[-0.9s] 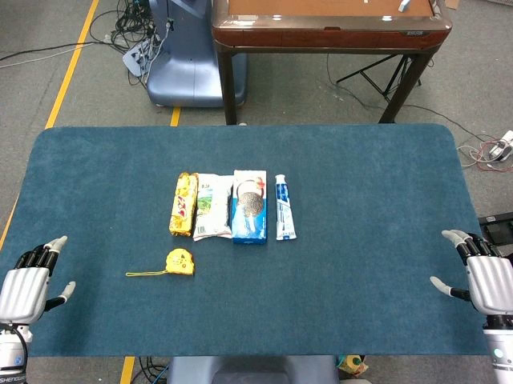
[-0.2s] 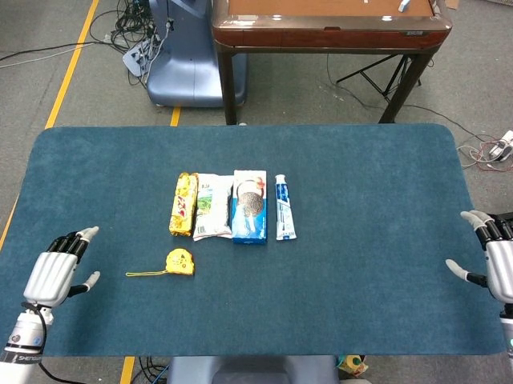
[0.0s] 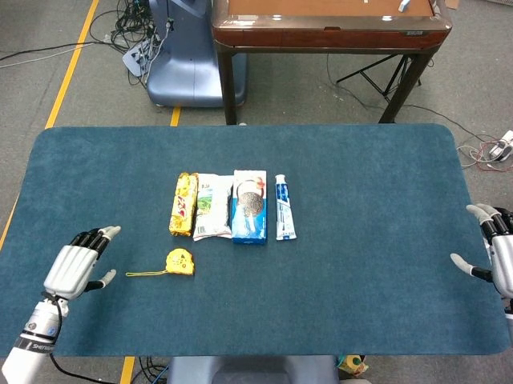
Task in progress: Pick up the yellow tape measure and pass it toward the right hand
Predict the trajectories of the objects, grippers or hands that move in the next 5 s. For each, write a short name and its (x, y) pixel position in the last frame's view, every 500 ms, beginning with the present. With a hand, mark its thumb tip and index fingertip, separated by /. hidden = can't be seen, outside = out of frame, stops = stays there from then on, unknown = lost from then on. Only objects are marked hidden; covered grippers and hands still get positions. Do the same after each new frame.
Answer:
yellow tape measure: (180, 262) (180, 262) (180, 262) (180, 262) (180, 262) (181, 260) (183, 250) (189, 239) (197, 232) (204, 233) (207, 234)
left robot hand: (114, 271)/(119, 228) (151, 275)/(168, 234) (172, 277)/(188, 239) (176, 278)/(192, 243) (177, 276)/(190, 246) (180, 273)/(190, 246) (183, 264)/(190, 234) (190, 254)/(195, 222) (199, 248)/(202, 216) (207, 248)/(210, 216) (210, 248)/(213, 217)
right robot hand: (451, 255)/(467, 207) (452, 261)/(468, 213) (457, 266)/(473, 219) (462, 270)/(479, 224) (463, 272)/(481, 226) (458, 273)/(474, 226) (418, 267)/(426, 218) (332, 256)/(328, 206) (270, 249)/(261, 198) (241, 246)/(231, 196) (227, 247)/(216, 198)

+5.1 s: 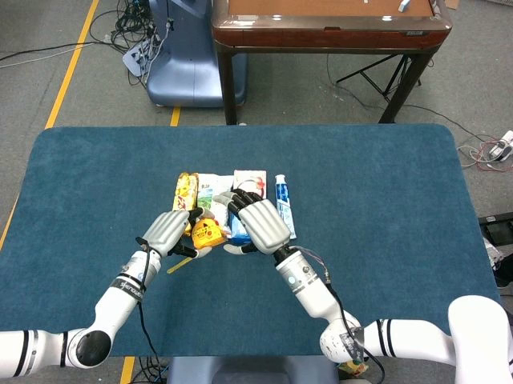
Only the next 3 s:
right robot hand: (224, 247)/(214, 198) (222, 246)/(212, 198) (223, 246)/(214, 197) (230, 237)/(224, 194) (228, 229)/(229, 208) (231, 224)/(231, 218) (236, 222)/(237, 216)

